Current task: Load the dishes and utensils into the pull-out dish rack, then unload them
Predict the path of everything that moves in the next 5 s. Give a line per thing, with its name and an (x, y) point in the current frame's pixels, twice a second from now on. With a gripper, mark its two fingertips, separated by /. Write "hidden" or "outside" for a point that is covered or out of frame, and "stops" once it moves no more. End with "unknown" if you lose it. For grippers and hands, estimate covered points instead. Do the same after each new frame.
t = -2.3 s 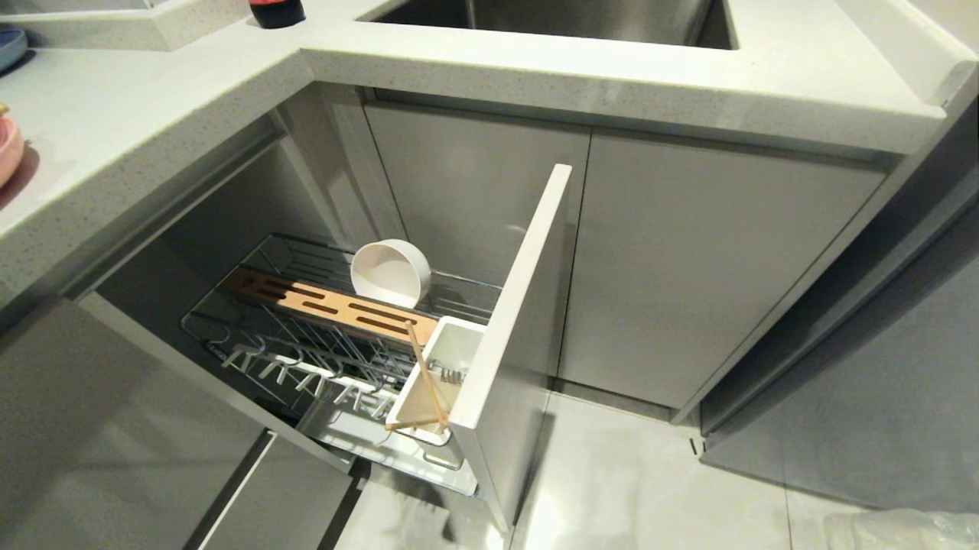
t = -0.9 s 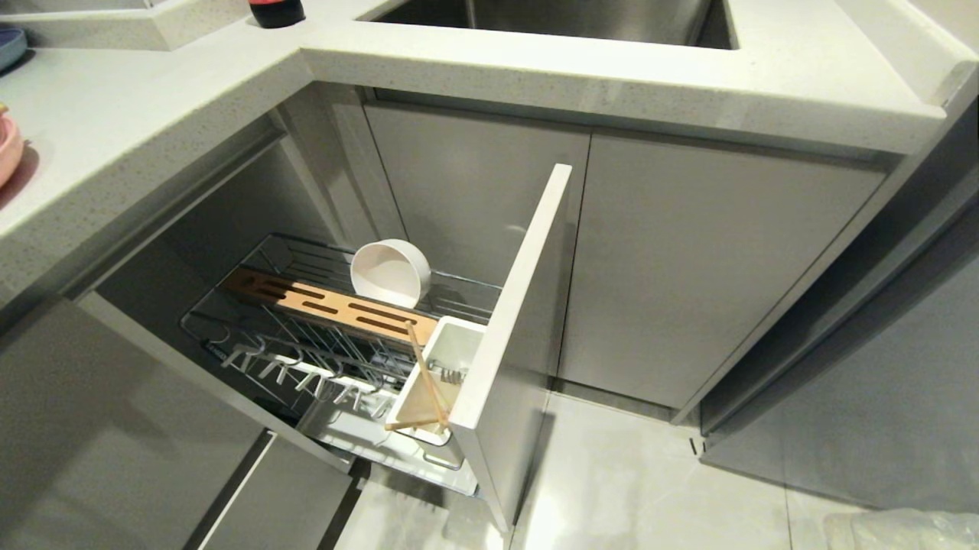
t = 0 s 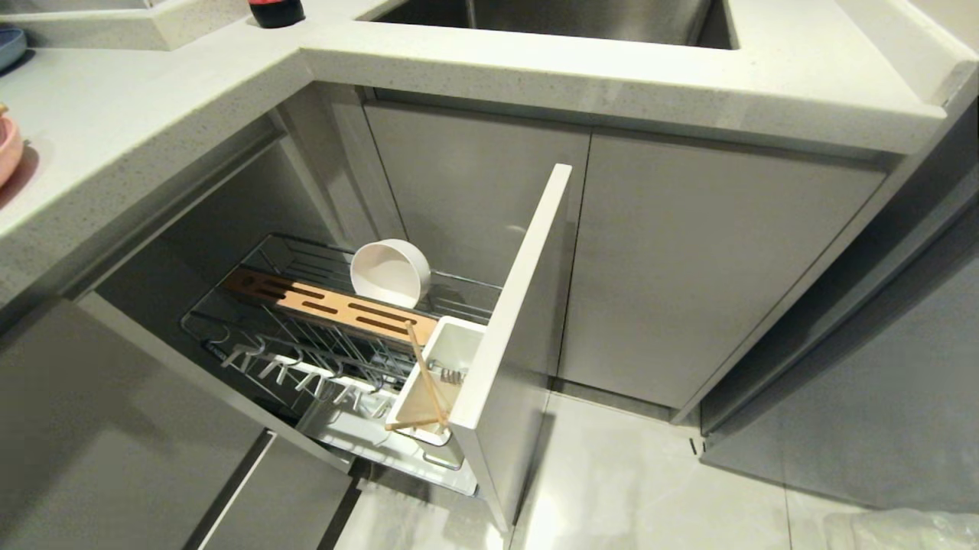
wooden chopstick: (3, 110) (3, 110) (3, 110) (3, 110) hidden hidden hidden hidden hidden hidden (103, 134)
robot's left gripper: outside outside outside outside outside outside outside outside outside outside (124, 17)/(132, 15)

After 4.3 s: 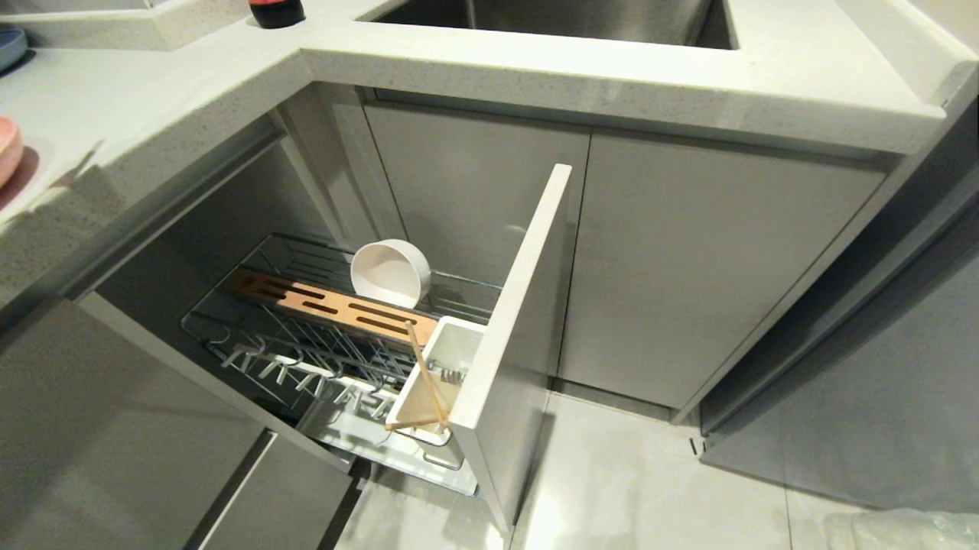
wooden chopstick: hidden (103, 134) (172, 145) (281, 177) (345, 216) (383, 253) (417, 287) (424, 300) (424, 312) (428, 316) (431, 318)
robot's left gripper: outside outside (204, 58)/(211, 57) (296, 122)/(303, 121) (370, 192)/(376, 192) (409, 225)/(414, 226) (417, 255)/(422, 255) (420, 268)/(425, 267) (421, 280)/(425, 280) (427, 288)/(432, 288) (429, 288)/(434, 288)

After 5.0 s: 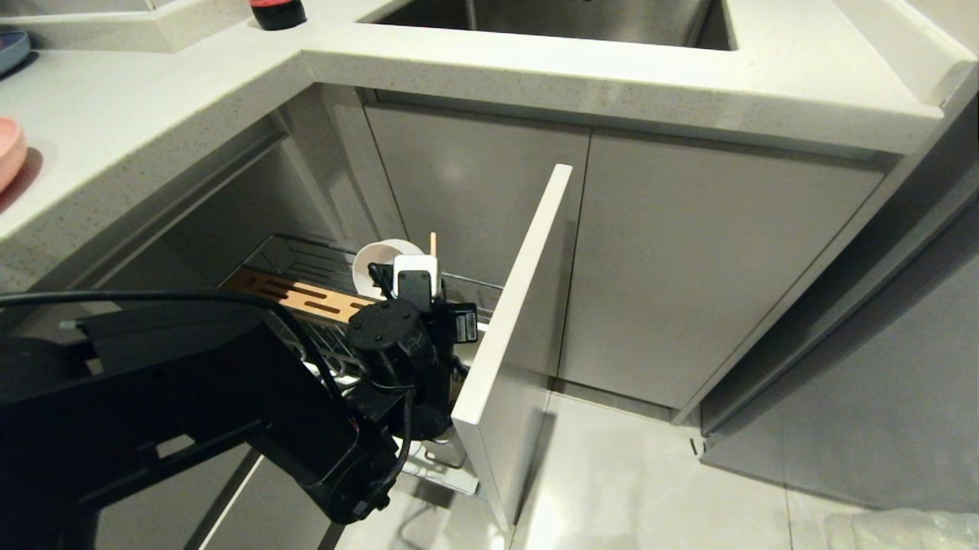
pull-out dish rack drawer: (404, 347) (402, 346) (400, 345) (398, 344) (396, 344) (396, 344) (396, 344) (393, 343) (389, 342) stops
robot's left gripper: (429, 288)/(434, 288) (427, 278)/(431, 278) (420, 270)/(424, 270) (418, 266)/(422, 266) (421, 271)/(425, 271) (422, 274)/(427, 274) (422, 274)/(427, 273) (407, 274)/(444, 272) (387, 259)/(447, 255) (362, 230)/(439, 224) (344, 208)/(431, 200)

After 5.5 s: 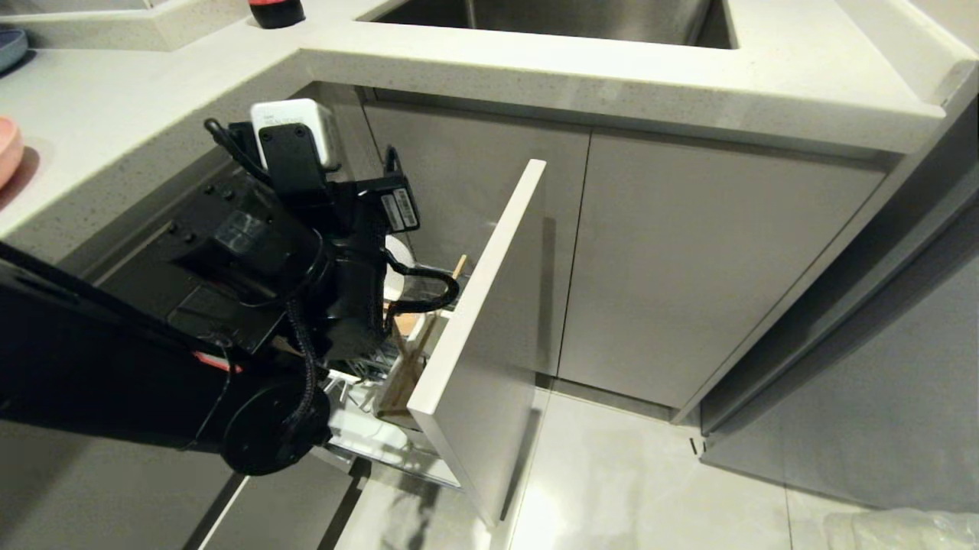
robot's left gripper: (329, 169)/(393, 163) (311, 102)/(313, 102) outside outside outside outside outside outside outside (197, 169)/(199, 169) (345, 224)/(347, 224)

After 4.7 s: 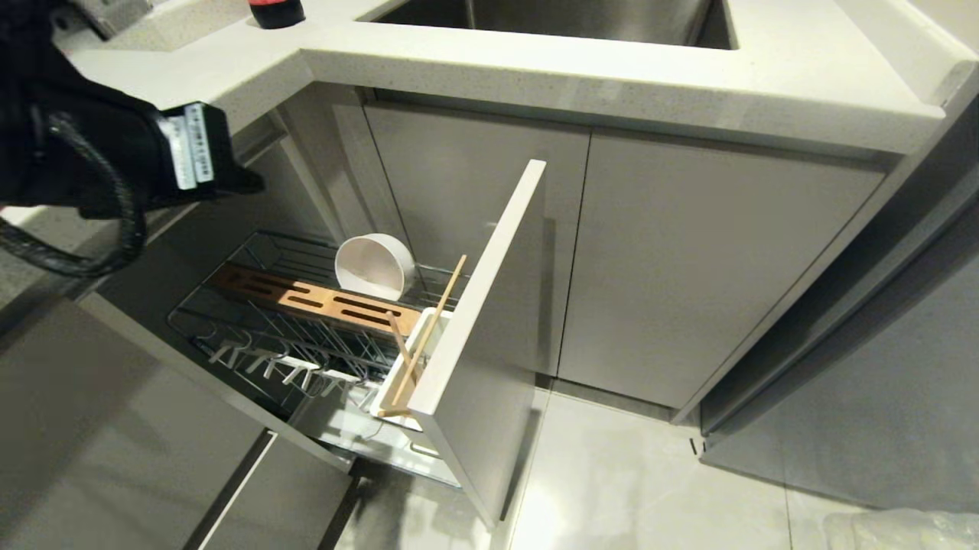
wooden chopstick: (428, 330) (428, 330) (428, 330) (428, 330) (428, 330) (429, 330) (433, 332) (435, 329) (437, 318) (427, 294) (397, 267)
robot's left gripper: (259, 194)/(260, 194) (377, 239)/(378, 239) (425, 272)/(426, 272) (422, 273)/(452, 277) (417, 279)/(470, 287) (421, 280)/(480, 289) (422, 278)/(484, 288) (436, 280)/(464, 285) (450, 278)/(453, 279) (438, 249)/(442, 249) (406, 176)/(410, 176)

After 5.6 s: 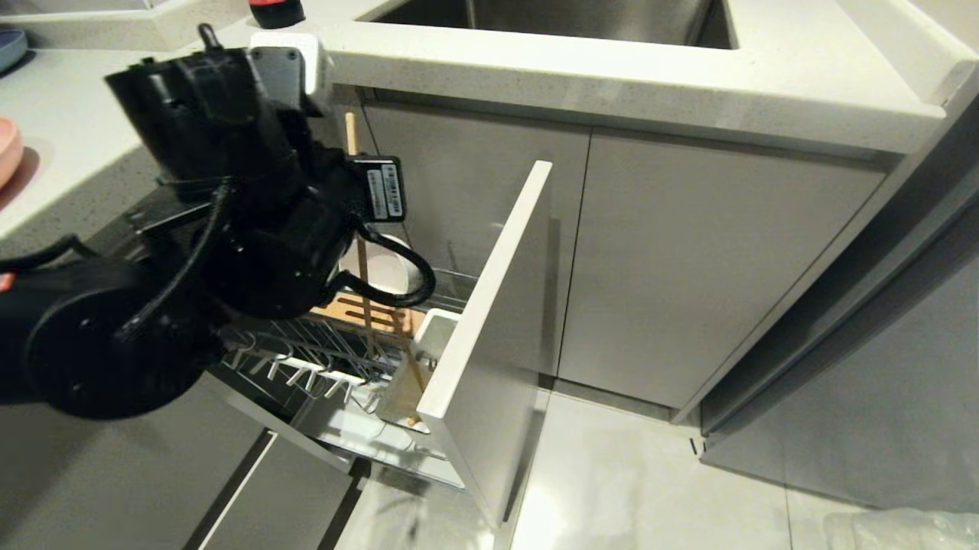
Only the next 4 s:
wooden chopstick: (361, 235) (343, 234) (364, 255) (391, 287) (403, 309) (401, 330) hidden hidden hidden
robot's left gripper: (357, 166)/(362, 167) (309, 163)/(315, 162) (351, 199)/(356, 198) (382, 233)/(387, 233) (393, 257)/(398, 256) (392, 272)/(396, 271) (392, 288)/(396, 287) (396, 294)/(401, 294) (370, 291)/(424, 281)

